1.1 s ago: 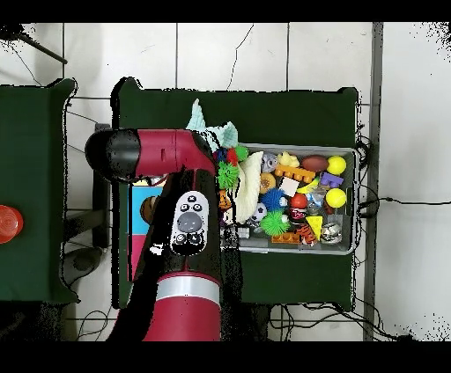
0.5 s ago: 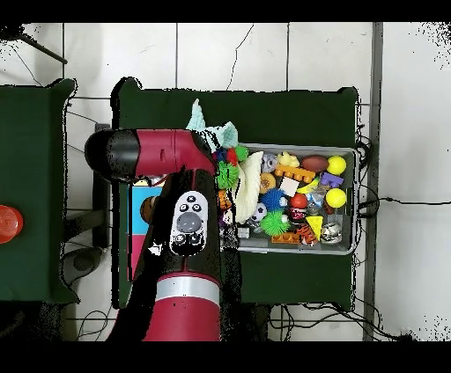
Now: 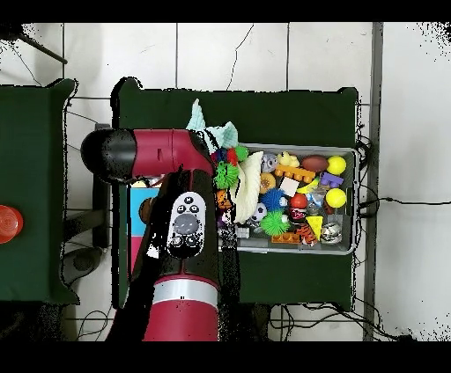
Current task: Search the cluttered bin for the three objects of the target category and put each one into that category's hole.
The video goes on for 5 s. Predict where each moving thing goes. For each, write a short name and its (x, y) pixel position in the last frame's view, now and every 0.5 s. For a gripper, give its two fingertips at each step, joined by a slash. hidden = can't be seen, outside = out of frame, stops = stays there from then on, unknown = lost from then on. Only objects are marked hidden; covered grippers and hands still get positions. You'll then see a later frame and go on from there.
gripper: (158, 172)/(158, 172) (156, 175)/(156, 175) (157, 175)/(157, 175) (160, 168)/(160, 168) (164, 163)/(164, 163) (164, 162)/(164, 162) (162, 164)/(162, 164) (152, 167)/(152, 167) (141, 156)/(141, 156) (141, 152)/(141, 152) (158, 150)/(158, 150)

